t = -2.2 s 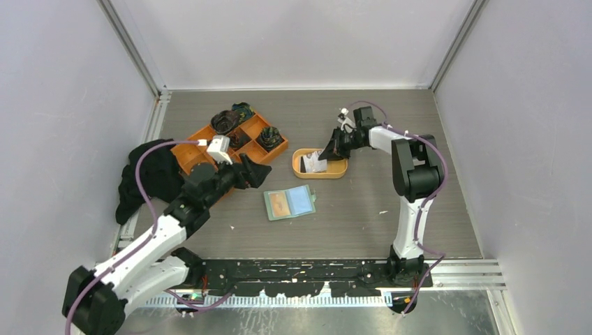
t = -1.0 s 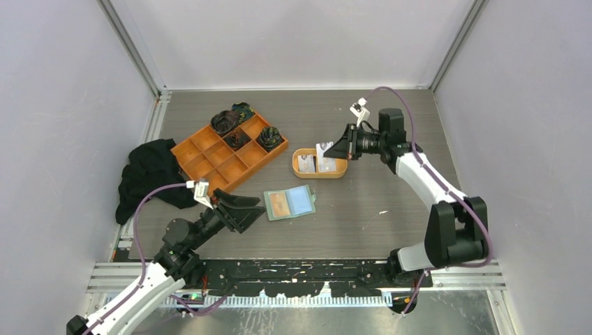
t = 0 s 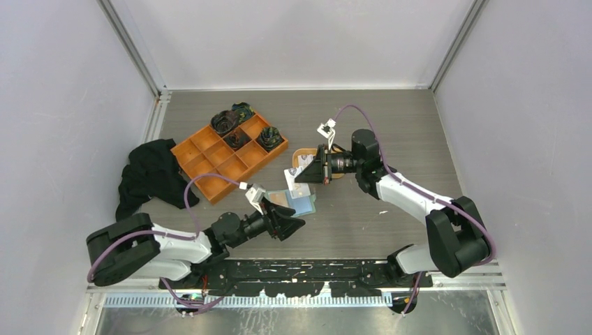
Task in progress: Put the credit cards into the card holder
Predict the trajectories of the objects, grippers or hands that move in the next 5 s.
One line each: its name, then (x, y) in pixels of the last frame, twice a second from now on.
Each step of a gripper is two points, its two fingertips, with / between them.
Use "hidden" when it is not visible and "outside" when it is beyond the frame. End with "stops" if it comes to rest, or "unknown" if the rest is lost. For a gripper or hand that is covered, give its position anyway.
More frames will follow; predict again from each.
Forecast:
white credit card: (296, 182) (294, 185) (290, 184) (293, 194) (294, 198) stops
robot's left gripper: (296, 211)/(305, 220) (298, 195)/(303, 199) (298, 194)/(298, 195) (296, 206)/(297, 206) (296, 209)/(296, 210) (264, 204)/(273, 205) (257, 219)/(270, 217) (260, 213)/(270, 210) (266, 208)/(270, 208) stops
robot's right gripper: (295, 179)/(295, 179) (293, 183)/(293, 183) (294, 189)/(295, 184) (298, 194)/(298, 192) stops

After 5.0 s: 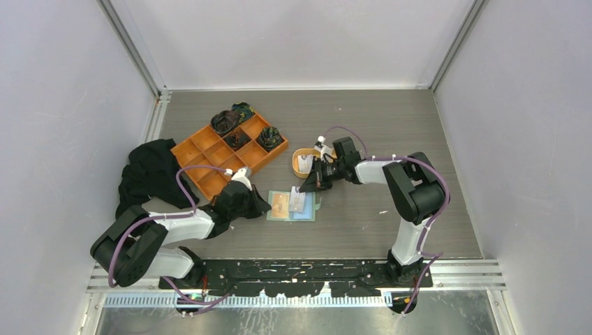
white credit card: (297, 199) (298, 195) (297, 198) (295, 202) (293, 206) (290, 206) (288, 207) (287, 207) hidden hidden hidden
robot's left gripper: (269, 207)/(270, 207) (270, 207)/(270, 207) (270, 208)/(271, 208) (270, 208)/(271, 208) (270, 208)/(271, 208) (271, 208)/(272, 208) (269, 208)/(274, 207) (253, 199)/(269, 198) (286, 213)/(291, 214) (301, 211)/(304, 212) (299, 206)/(304, 207)
robot's right gripper: (300, 191)/(300, 191) (301, 187)/(301, 187) (301, 190)/(301, 190) (298, 196)/(298, 196) (296, 199)/(296, 199) (294, 200)/(295, 200) stops

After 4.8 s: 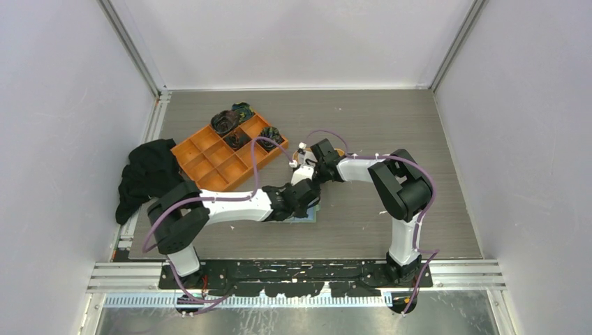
white credit card: (306, 164) hidden hidden hidden (311, 153) stops
robot's left gripper: (300, 207)/(304, 208) (295, 205)/(303, 207) (292, 205)/(300, 207) (287, 202)/(296, 204) (282, 196)/(285, 196) (304, 206)/(305, 206) (300, 206)/(302, 206) (293, 201)/(299, 203) (280, 198)/(289, 202) (263, 194)/(272, 196) (262, 191)/(277, 193)
robot's right gripper: (290, 200)/(292, 200) (288, 198)/(293, 198) (284, 194)/(294, 195) (280, 191)/(295, 192) (281, 193)/(297, 195) (286, 194)/(298, 197) (287, 194)/(298, 197) (287, 192)/(299, 195) (288, 193)/(302, 195) (294, 192)/(304, 186) (308, 201)/(314, 179)

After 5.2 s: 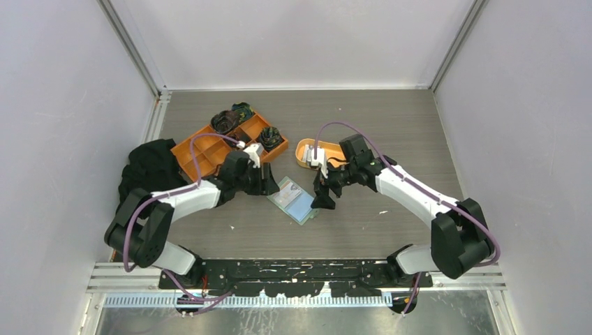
green card holder: (293, 201) (293, 201) (301, 204) (310, 208) (311, 208) (313, 207) (314, 207) (315, 206) stops
white credit card: (287, 193) (287, 193) (293, 199) (300, 206) (301, 207) (303, 208) (304, 208) (305, 208) stops
robot's left gripper: (266, 188)/(278, 188) (269, 189)/(277, 190) (284, 209)/(290, 210) (276, 210)/(285, 210) (288, 203)/(293, 203) (290, 207)/(294, 207) (289, 209)/(294, 208) (293, 208)/(297, 208) stops
robot's right gripper: (311, 205)/(313, 184) (313, 208)/(313, 193) (311, 206)/(311, 203) (314, 209)/(314, 207) (309, 206)/(309, 204) (304, 204)/(304, 201) (315, 204)/(315, 202) (308, 206)/(308, 203) (307, 198)/(309, 194) (307, 202)/(314, 201) (310, 201)/(318, 201)

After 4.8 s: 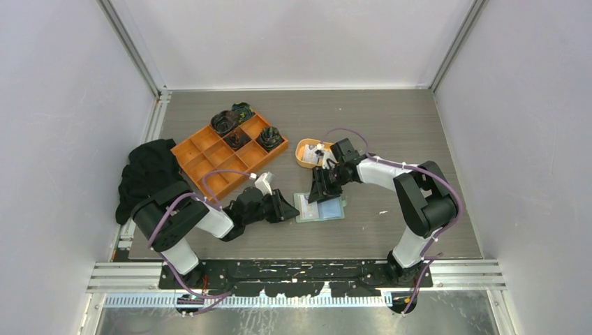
orange oval tray: (323, 156) (323, 156) (323, 156) (323, 156) (323, 156) (323, 156) (323, 156) (322, 157) (319, 168) (316, 177) (316, 177)
black credit card: hidden hidden hidden hidden hidden hidden (314, 155) (313, 156) (308, 169) (305, 180) (305, 180)
white credit card: (311, 154) (311, 154) (311, 154) (311, 154) (311, 154) (311, 154) (311, 154) (310, 155) (305, 169) (302, 181) (302, 181)
robot's left gripper: (295, 213)/(299, 212) (296, 213)/(300, 212) (297, 213)/(301, 212) (297, 213)/(301, 213) (298, 214)/(302, 213) (291, 216)/(296, 216) (261, 192)/(278, 199) (252, 204)/(267, 210) (253, 207)/(268, 212) (255, 209)/(269, 211) (269, 203)/(279, 202)
robot's right gripper: (309, 201)/(317, 201) (307, 201)/(315, 201) (305, 199)/(313, 200) (310, 199)/(319, 199) (307, 199)/(314, 200) (308, 196)/(315, 196) (316, 144)/(335, 136) (316, 160)/(323, 159) (307, 181)/(311, 177) (306, 177)/(314, 172) (303, 176)/(313, 174)

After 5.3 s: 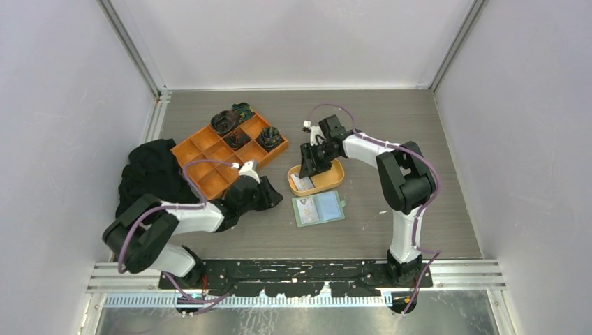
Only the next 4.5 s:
black credit card: (305, 180) (302, 179) (302, 177) (302, 177) (302, 176) (302, 175) (302, 172) (305, 170) (312, 158) (305, 154)
robot's left gripper: (274, 198)/(282, 196) (286, 194)/(293, 193) (288, 194)/(295, 193) (288, 194)/(295, 193) (289, 195)/(295, 193) (284, 195)/(291, 194) (279, 198)/(287, 197) (277, 197)/(284, 196) (278, 195)/(287, 194) (291, 181)/(297, 179)
robot's right gripper: (300, 177)/(309, 176) (297, 175)/(304, 175) (294, 172)/(298, 173) (297, 178)/(301, 179) (294, 185)/(297, 185) (299, 177)/(300, 177) (299, 173)/(301, 173) (306, 170)/(306, 170) (314, 157)/(315, 157) (310, 153)/(310, 153)

